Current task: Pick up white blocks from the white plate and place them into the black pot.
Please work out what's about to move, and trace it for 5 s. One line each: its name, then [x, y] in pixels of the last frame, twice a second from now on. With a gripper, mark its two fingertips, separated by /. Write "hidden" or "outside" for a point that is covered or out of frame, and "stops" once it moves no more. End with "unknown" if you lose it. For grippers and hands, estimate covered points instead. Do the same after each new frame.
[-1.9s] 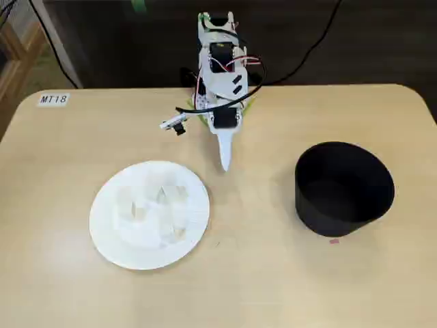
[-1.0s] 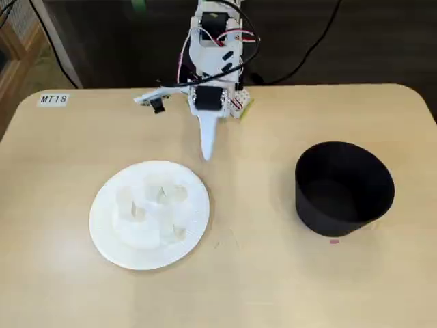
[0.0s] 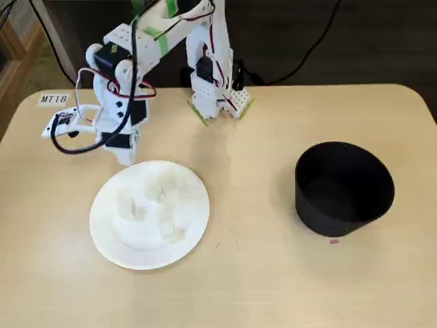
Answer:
white block: [126, 209] [126, 209] [126, 209] [126, 209] [115, 212] [252, 174] [291, 187] [330, 200] [347, 203] stops
white robot gripper: [127, 166]/[130, 163] [123, 199]/[129, 182] [120, 227]/[129, 199] [124, 225]/[130, 206] [111, 220]/[119, 207] [253, 182]/[251, 171] [283, 180]/[280, 172] [313, 177]/[309, 173] [245, 168]/[244, 164] [146, 158]/[152, 150] [134, 182]/[154, 155]

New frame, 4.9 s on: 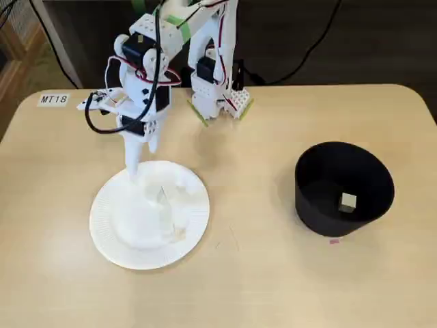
white block: [154, 193] [154, 193] [154, 193] [152, 194] [122, 193] [261, 176] [348, 185] [337, 207] [313, 195] stops
white robot gripper: [132, 178]/[153, 152] [139, 196]/[159, 170] [138, 213]/[158, 186] [144, 205]/[156, 191] [118, 201]/[131, 186] [268, 180]/[263, 177] [364, 170]/[343, 175] [315, 174]/[296, 175] [203, 174]/[203, 169] [171, 195]/[173, 185] [169, 208]/[171, 197]

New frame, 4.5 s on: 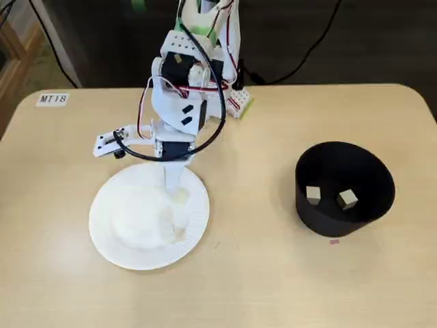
white block: [167, 230] [167, 229] [167, 227] [167, 226] [258, 198] [330, 178] [324, 191] [317, 204] stops
white robot gripper: [171, 195]/[173, 185] [169, 208]/[171, 197] [167, 221]/[169, 209] [165, 232]/[168, 218] [265, 202]/[257, 197] [335, 177]/[320, 180] [287, 175]/[279, 175] [240, 173]/[238, 170] [202, 162]/[203, 159] [196, 159]/[198, 156] [178, 172]/[191, 159]

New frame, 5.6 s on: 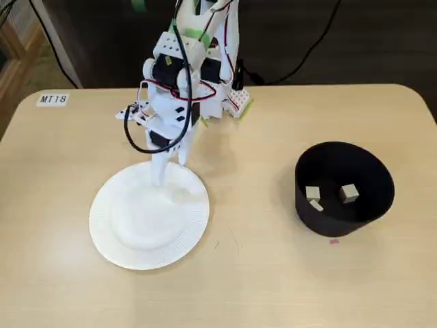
white block: [171, 191] [171, 191] [171, 191] [171, 191] [174, 183] [216, 167] [319, 142] [348, 151] [349, 181] [343, 212] [343, 212]
white robot gripper: [158, 187]/[182, 165] [156, 198]/[180, 177] [158, 203]/[178, 184] [165, 199]/[180, 184] [164, 189]/[180, 178] [210, 171]/[219, 167] [326, 139]/[315, 150] [360, 150]/[343, 160] [354, 168]/[342, 172] [318, 175]/[316, 175] [283, 171]/[281, 169]

